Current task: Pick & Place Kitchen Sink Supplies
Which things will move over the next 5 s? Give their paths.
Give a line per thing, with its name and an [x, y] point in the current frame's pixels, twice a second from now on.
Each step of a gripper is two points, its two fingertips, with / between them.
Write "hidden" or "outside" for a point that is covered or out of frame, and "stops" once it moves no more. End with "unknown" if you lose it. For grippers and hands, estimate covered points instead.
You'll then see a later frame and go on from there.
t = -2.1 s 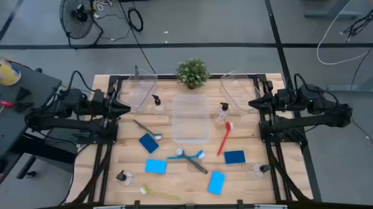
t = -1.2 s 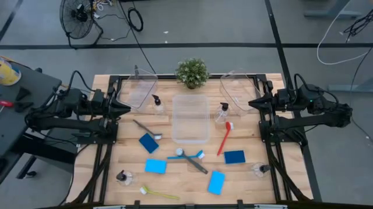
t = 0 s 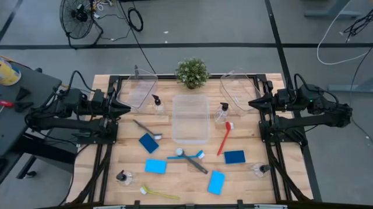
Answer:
robot's left gripper: [132, 108]/[132, 111] [132, 108]/[132, 111] [132, 108]/[132, 111] [131, 107]/[131, 109] [129, 102]/[129, 104] [129, 99]/[129, 99] [132, 100]/[132, 100] [138, 99]/[138, 99] [138, 96]/[138, 96] stops
robot's right gripper: [247, 105]/[247, 103] [247, 105]/[247, 103] [247, 105]/[247, 103] [247, 105]/[247, 103] [248, 104]/[247, 102] [244, 95]/[244, 95] [237, 93]/[237, 93] [238, 92]/[238, 92] [240, 88]/[240, 88] [243, 85]/[243, 85] [238, 92]/[238, 92]

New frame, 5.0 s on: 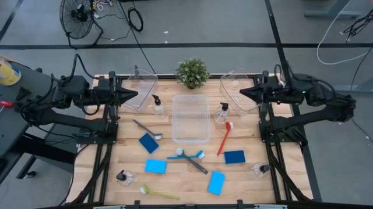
robot's right gripper: [238, 92]/[238, 92] [232, 98]/[233, 98] [230, 102]/[231, 99] [228, 108]/[230, 101] [225, 109]/[229, 100] [224, 109]/[227, 99] [223, 113]/[226, 103] [223, 112]/[225, 102] [223, 110]/[225, 103] [223, 109]/[224, 105] [223, 111]/[224, 106]

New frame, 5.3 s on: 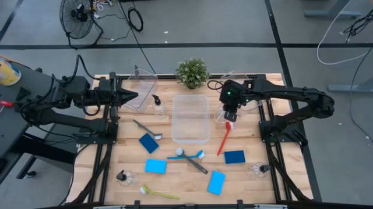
clear soap dispenser with black pump: [221, 114] [223, 113] [220, 102] [212, 99] [204, 97] [199, 102] [195, 107] [195, 109] [195, 110] [196, 108] [198, 105]
robot's right gripper: [224, 110]/[225, 106] [228, 108]/[229, 103] [229, 96]/[230, 91] [219, 91]/[220, 85] [209, 92]/[209, 87] [203, 99]/[203, 94] [197, 102]/[197, 97] [196, 105]/[197, 100] [197, 106]/[197, 101] [197, 106]/[197, 101] [201, 103]/[202, 98]

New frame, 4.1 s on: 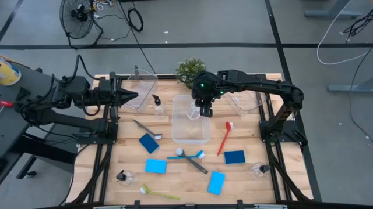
clear soap dispenser with black pump: [195, 110] [197, 107] [198, 104] [213, 89] [230, 74] [240, 67] [242, 67] [242, 68] [240, 69] stops
robot's right gripper: [197, 106]/[197, 101] [197, 106]/[197, 101] [203, 101]/[204, 96] [220, 84]/[222, 79] [237, 70]/[240, 65] [245, 61]/[248, 58] [244, 61]/[248, 58] [245, 61]/[248, 58] [243, 61]/[247, 58] [247, 61]/[252, 58] [248, 65]/[252, 61]

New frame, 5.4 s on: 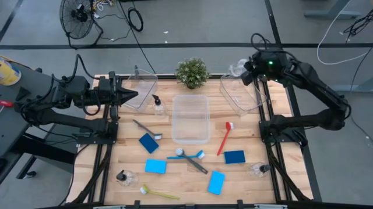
clear soap dispenser with black pump: [238, 68] [239, 71] [239, 74] [240, 77] [239, 75] [238, 76] [238, 78] stops
robot's right gripper: [245, 65]/[249, 62] [245, 62]/[250, 60] [242, 67]/[246, 65] [240, 71]/[245, 69] [241, 69]/[245, 67] [240, 70]/[244, 68] [239, 71]/[243, 69] [239, 70]/[245, 69] [239, 69]/[246, 67] [237, 74]/[247, 71] [240, 83]/[248, 79]

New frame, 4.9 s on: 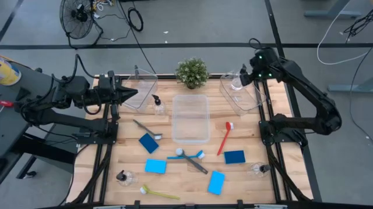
robot's right gripper: [241, 79]/[249, 76] [237, 98]/[242, 91] [236, 112]/[237, 104] [243, 130]/[242, 120] [249, 138]/[246, 128] [254, 147]/[247, 137] [266, 161]/[254, 153] [270, 173]/[257, 164] [272, 178]/[260, 168] [271, 178]/[260, 168] [269, 176]/[259, 165]

